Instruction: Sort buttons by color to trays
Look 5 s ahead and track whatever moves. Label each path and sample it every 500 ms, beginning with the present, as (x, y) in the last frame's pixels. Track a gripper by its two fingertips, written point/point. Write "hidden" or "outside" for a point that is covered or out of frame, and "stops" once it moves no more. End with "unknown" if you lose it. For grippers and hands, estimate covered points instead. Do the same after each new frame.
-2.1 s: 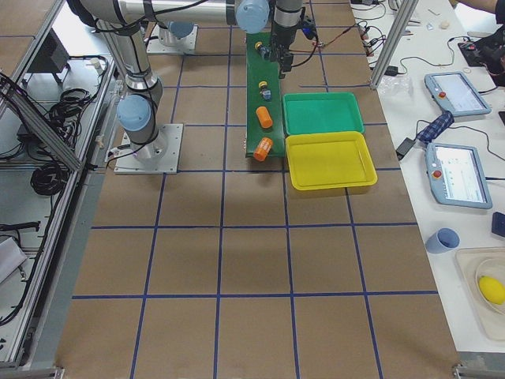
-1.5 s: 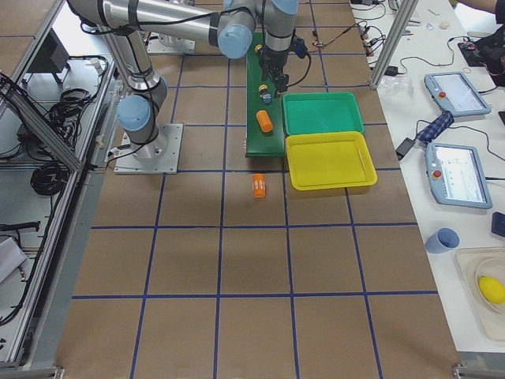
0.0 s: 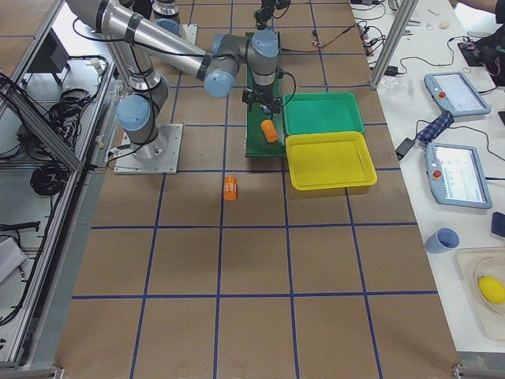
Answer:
plain orange cylinder: (269, 130) (269, 134) (270, 138) (270, 143) (271, 149) (271, 155) (280, 175) (284, 183) stops
yellow push button: (266, 104) (266, 108) (267, 111) (268, 114) (271, 115) (275, 116) (299, 132) (308, 144) (306, 151) (305, 158) (305, 158)
robot's left gripper: (262, 30)/(258, 31) (263, 38)/(259, 39) (266, 41)/(260, 42) (271, 34)/(260, 37) (274, 10)/(265, 15) (265, 5)/(264, 12) (264, 8)/(265, 15) (265, 11)/(266, 19) (261, 15)/(262, 21) (260, 12)/(260, 16) (261, 15)/(259, 18)
robot's right gripper: (252, 111)/(273, 118) (256, 113)/(277, 115) (259, 115)/(280, 115) (258, 117)/(278, 116) (262, 120)/(272, 120) (271, 119)/(281, 119) (300, 132)/(310, 133) (307, 146)/(317, 147) (296, 144)/(318, 147) (270, 134)/(292, 135) (266, 129)/(287, 125)

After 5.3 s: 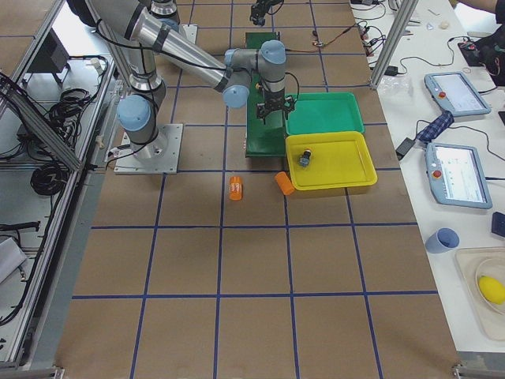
yellow push button: (263, 89) (263, 92) (264, 95) (265, 99) (268, 100) (282, 101) (299, 107) (313, 134) (324, 155) stops
robot's left gripper: (260, 23)/(255, 25) (259, 34)/(252, 34) (263, 40)/(255, 40) (268, 41)/(256, 41) (275, 29)/(259, 32) (272, 7)/(261, 13) outside outside outside stops
robot's right gripper: (265, 124)/(286, 119) (265, 116)/(285, 111) (265, 113)/(284, 108) (263, 109)/(282, 105) (264, 109)/(279, 105) (273, 110)/(280, 108) (301, 117)/(309, 116) (314, 147)/(323, 147) (306, 147)/(328, 149) (278, 123)/(301, 124) (262, 118)/(284, 116)

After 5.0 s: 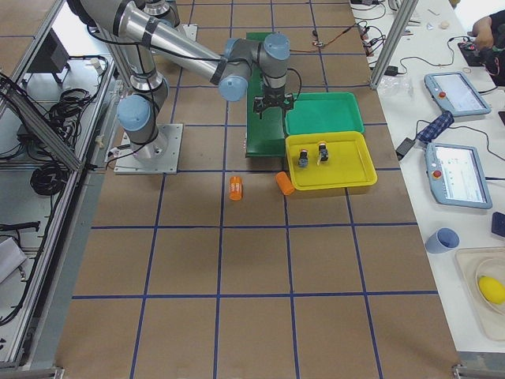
green push button: hidden hidden hidden hidden hidden (269, 105) (269, 107) (274, 107) (285, 111) (297, 118) (309, 124)
robot's right gripper: (262, 118)/(284, 116) (264, 117)/(285, 114) (263, 119)/(284, 116) (263, 119)/(283, 116) (262, 117)/(282, 112) (260, 109)/(280, 105) (261, 109)/(280, 105) (269, 111)/(278, 109) (298, 106)/(305, 104) (308, 116)/(316, 114) (295, 115)/(314, 113)

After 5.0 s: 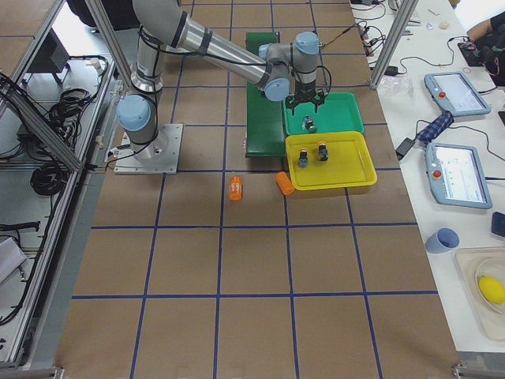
green push button: (264, 89) hidden hidden hidden (264, 102) (264, 105) (264, 108) (270, 108) (279, 107) (288, 114) (298, 121)
robot's right gripper: (295, 115)/(314, 113) (273, 111)/(294, 110) (255, 114)/(276, 114) (256, 113)/(276, 112) (256, 114)/(276, 113) (255, 113)/(276, 112) (255, 113)/(275, 112) (259, 115)/(272, 115) (273, 113)/(282, 113) (300, 118)/(309, 117) (296, 111)/(314, 111)

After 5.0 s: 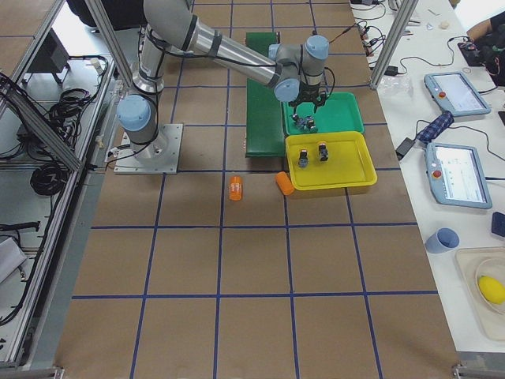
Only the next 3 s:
robot's right gripper: (296, 111)/(314, 111) (284, 83)/(306, 87) (279, 64)/(295, 76) (281, 51)/(287, 67) stops

